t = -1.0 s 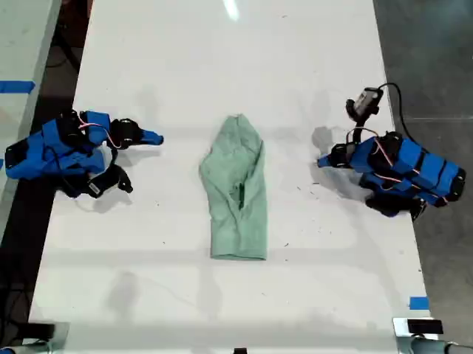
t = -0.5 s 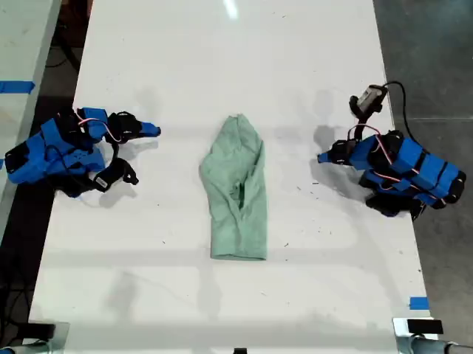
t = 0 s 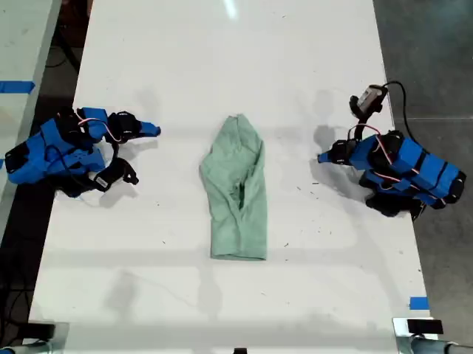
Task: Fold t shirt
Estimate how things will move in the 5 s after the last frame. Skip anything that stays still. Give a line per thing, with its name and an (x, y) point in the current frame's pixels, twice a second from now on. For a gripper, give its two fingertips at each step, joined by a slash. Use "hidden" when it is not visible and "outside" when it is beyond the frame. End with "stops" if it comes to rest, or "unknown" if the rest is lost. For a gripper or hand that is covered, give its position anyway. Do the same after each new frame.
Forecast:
green t-shirt: (236, 189) (236, 189) (236, 189) (236, 189) (235, 188) (234, 188) (233, 187) (234, 169) (236, 159) (238, 153) (238, 152)
robot's left gripper: (159, 133)/(159, 133) (160, 144)/(160, 144) (190, 186)/(190, 187) (207, 235)/(213, 239) (214, 248)/(221, 254) (215, 249)/(220, 253) (215, 245)/(215, 246) (217, 198)/(217, 199) (219, 143)/(220, 143) (216, 132)/(218, 133) (211, 117)/(221, 118)
robot's right gripper: (321, 159)/(322, 159) (321, 161)/(322, 161) (286, 184)/(288, 184) (272, 235)/(279, 231) (261, 246)/(271, 240) (259, 249)/(263, 246) (252, 251)/(254, 250) (239, 205)/(241, 204) (247, 147)/(249, 146) (265, 129)/(267, 129) (273, 124)/(290, 122)

